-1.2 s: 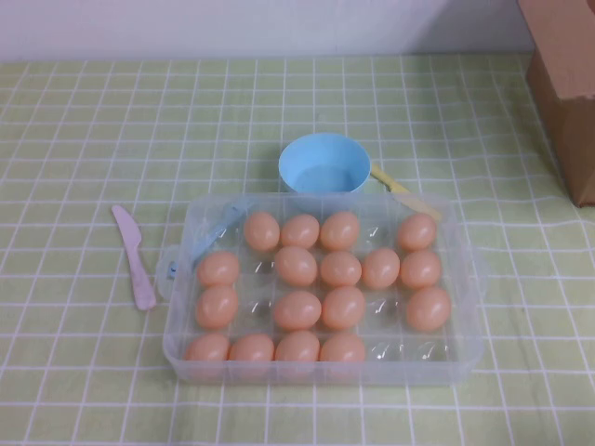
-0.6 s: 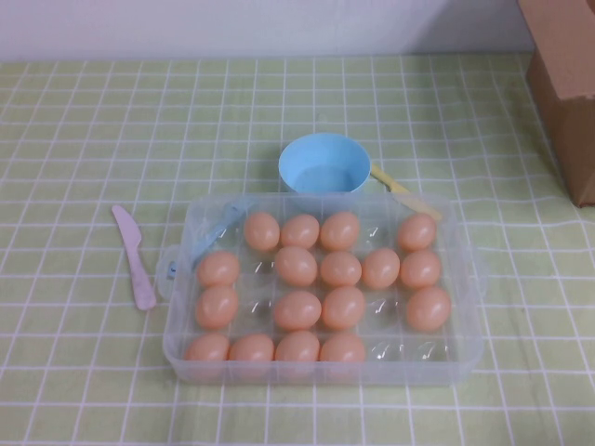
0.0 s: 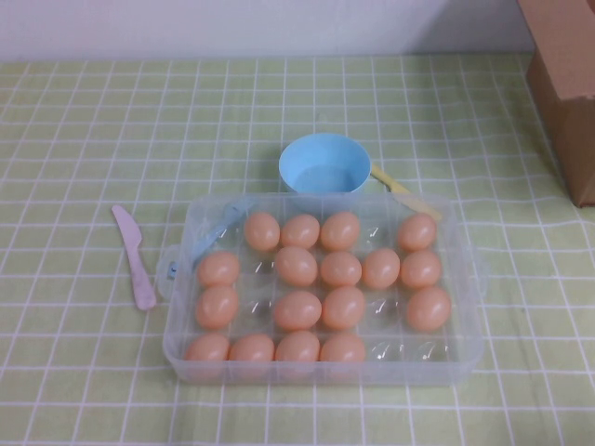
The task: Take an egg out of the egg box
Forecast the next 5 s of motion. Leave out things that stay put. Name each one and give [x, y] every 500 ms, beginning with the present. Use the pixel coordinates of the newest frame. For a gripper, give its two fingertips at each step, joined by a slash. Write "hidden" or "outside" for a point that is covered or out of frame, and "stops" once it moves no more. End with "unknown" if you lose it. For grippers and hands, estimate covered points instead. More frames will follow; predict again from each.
brown egg: [261, 231] [261, 231] [261, 231] [261, 231] [261, 231] [261, 231] [262, 231] [264, 227] [270, 184] [290, 134] [309, 151]
robot's left gripper: outside outside [24, 356]/[24, 356] [129, 285]/[129, 285] [230, 252]/[230, 252] [238, 207]/[278, 220] [242, 227]/[283, 236] [250, 227]/[277, 233] [245, 187]/[274, 196] [275, 136]/[304, 145] [293, 145]/[325, 154]

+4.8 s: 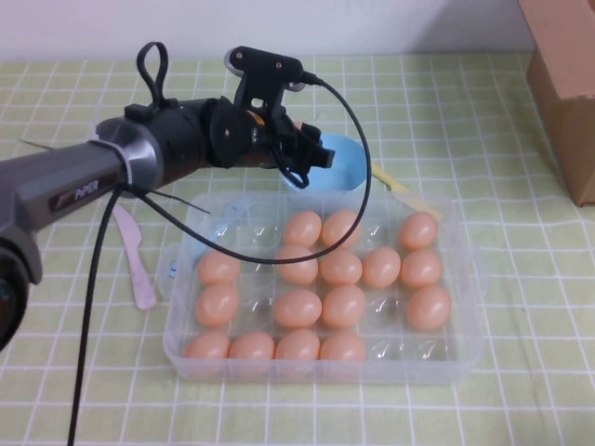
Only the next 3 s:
brown egg: [303, 142] [312, 159] [310, 166] [311, 184] stops
robot's left gripper: [288, 141]/[315, 149] [295, 150]/[331, 161] [237, 118]/[238, 119] [49, 164]/[49, 164] [13, 339]/[13, 340] outside outside

